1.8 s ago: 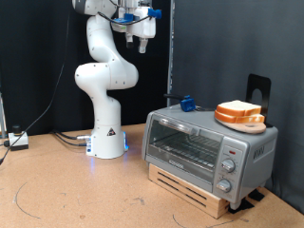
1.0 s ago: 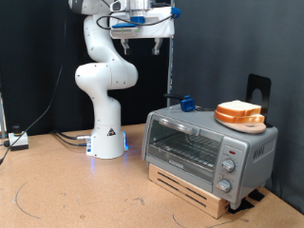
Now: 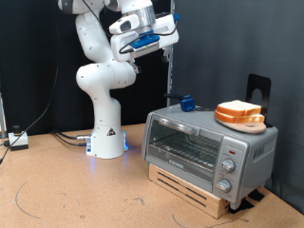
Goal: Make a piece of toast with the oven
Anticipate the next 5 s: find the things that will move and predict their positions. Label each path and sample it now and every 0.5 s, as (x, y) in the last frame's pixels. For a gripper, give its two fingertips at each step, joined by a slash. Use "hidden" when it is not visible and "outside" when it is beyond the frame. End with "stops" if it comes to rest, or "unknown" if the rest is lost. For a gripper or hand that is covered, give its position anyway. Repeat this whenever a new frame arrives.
glass oven door with grey handle: (182, 149) (182, 149) (182, 149) (182, 149) (182, 149) (182, 149) (180, 150) (177, 152) (174, 156) (172, 160) (168, 167)
gripper: (140, 72)/(164, 63) (141, 78)/(162, 66) (140, 83)/(160, 70) (143, 101)/(162, 88) (143, 120)/(162, 107) (146, 127)/(163, 116) (147, 135)/(166, 124) (139, 146)/(161, 136) (135, 151)/(157, 140) (131, 155)/(154, 144) (125, 164)/(150, 155)

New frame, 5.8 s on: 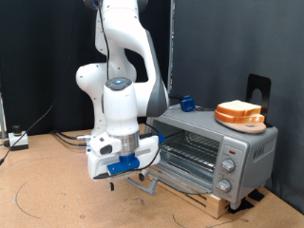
glass oven door with grey handle: (162, 179) (160, 185) (158, 190) stops
gripper: (114, 188)/(140, 180) (111, 198)/(137, 191) (104, 204)/(131, 197) (99, 192)/(127, 181) (108, 173)/(132, 156) (113, 145)/(131, 124) (117, 131)/(133, 109) (135, 106)/(136, 83) (141, 91)/(135, 73) (147, 83)/(136, 68) (151, 78)/(139, 65)

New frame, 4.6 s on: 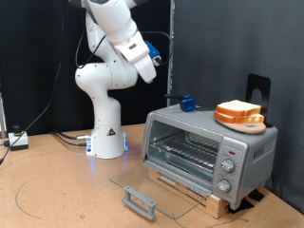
gripper: (148, 81)/(137, 67) (153, 77)/(142, 64) (165, 68)/(153, 59) (172, 65)/(163, 60) (180, 72)/(174, 68) (184, 84)/(176, 79) (186, 94)/(177, 89) (187, 99)/(178, 93) (192, 102)/(183, 97) (191, 106)/(183, 101) (191, 108)/(185, 103)

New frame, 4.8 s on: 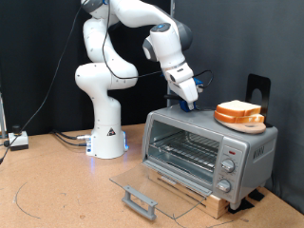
spatula with blue grip block: (189, 104) (190, 103) (190, 100) (189, 95) (179, 98) (166, 102) (163, 104) (169, 102) (176, 103) (181, 107) (188, 108)
gripper: (191, 108)/(183, 102) (190, 107)/(186, 103) (191, 101)/(187, 98) (189, 96)/(186, 93) (176, 101)/(174, 97) (159, 107)/(158, 103) (158, 110)/(157, 107) (167, 105)/(165, 102) (173, 107)/(171, 104) (178, 111)/(176, 108) (185, 111)/(182, 108)

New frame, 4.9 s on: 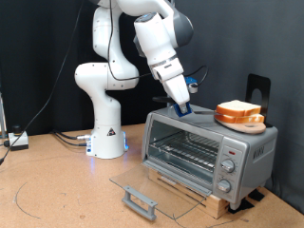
spatula with blue grip block: (187, 108) (194, 107) (202, 107) (210, 108) (215, 109) (215, 106) (213, 100) (211, 101) (200, 106) (181, 93) (169, 73)
slice of bread: (238, 108) (239, 108) (240, 108) (242, 108) (243, 108) (242, 101) (238, 93) (232, 103) (228, 104) stops
gripper: (184, 111)/(181, 108) (192, 110)/(188, 108) (200, 110)/(196, 107) (209, 110)/(206, 108) (212, 112)/(210, 109) (212, 110)/(209, 106) (208, 102)/(205, 98) (208, 104)/(205, 100) (197, 114)/(196, 111) (179, 97)/(175, 91) (166, 76)/(162, 71)

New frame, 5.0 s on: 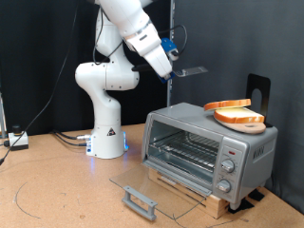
spatula with blue grip block: (169, 73) (152, 76) (137, 84) (136, 89) (147, 96) (159, 102) (171, 106) (176, 98) (176, 94) (171, 99) (171, 104)
gripper: (166, 76)/(162, 71) (155, 75)/(150, 71) (135, 88)/(129, 83) (133, 93)/(127, 88) (153, 97)/(148, 91) (163, 106)/(159, 100) (169, 110)/(165, 104) (178, 100)/(173, 94) (175, 95)/(169, 89) (170, 103)/(165, 97) (171, 109)/(166, 103)

